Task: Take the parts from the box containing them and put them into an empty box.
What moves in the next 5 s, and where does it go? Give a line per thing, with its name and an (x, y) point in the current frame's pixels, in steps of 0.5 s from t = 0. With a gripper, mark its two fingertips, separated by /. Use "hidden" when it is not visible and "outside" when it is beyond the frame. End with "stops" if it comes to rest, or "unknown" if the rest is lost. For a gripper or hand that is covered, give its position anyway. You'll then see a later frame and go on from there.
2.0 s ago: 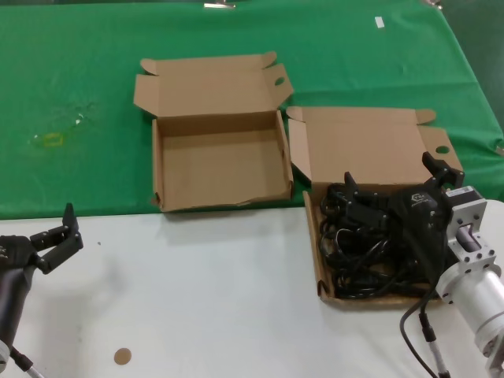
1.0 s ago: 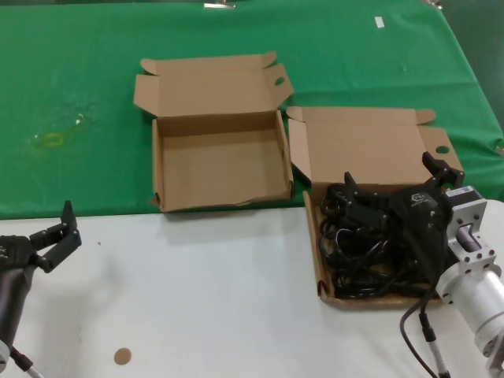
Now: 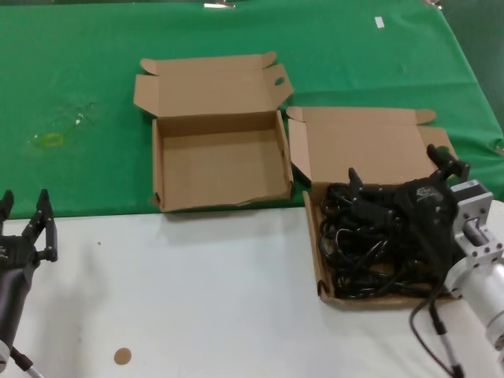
bundled black power cord: (375, 235) (375, 235) (375, 235) (375, 235) (375, 235) (376, 234) (378, 233) (381, 230) (381, 202) (324, 160) (257, 146)
robot's left gripper: (11, 199)/(48, 196) (23, 196)/(37, 195) (27, 196)/(33, 195) stops
robot's right gripper: (356, 174)/(431, 151) (366, 190)/(428, 138) (398, 239)/(421, 163) (419, 262)/(413, 186) (404, 253)/(393, 184) (399, 247)/(389, 193) (395, 236)/(390, 212) (402, 231)/(399, 217) (399, 198)/(396, 184) (340, 161)/(338, 147) (267, 145)/(264, 131)

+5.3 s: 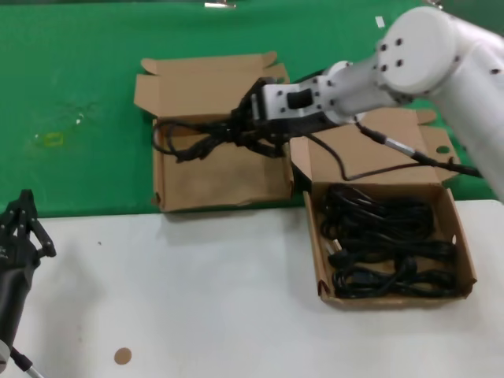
bundled black power cord: (216, 138) (218, 145) (221, 153) stops
robot's left gripper: (27, 196)/(33, 195) (27, 196)/(33, 195) (27, 196)/(33, 195) (27, 196)/(33, 195) (27, 196)/(33, 195) (22, 196)/(38, 195) (8, 200)/(51, 197) outside/(64, 201) outside/(71, 205) stops
robot's right gripper: (233, 138)/(230, 125) (224, 142)/(222, 128) (236, 142)/(233, 127) (236, 143)/(231, 117) (240, 155)/(231, 103) (218, 171)/(222, 103) (211, 175)/(238, 105) (234, 172)/(282, 114) (283, 171)/(347, 131) (345, 178)/(419, 156) (351, 179)/(426, 159)

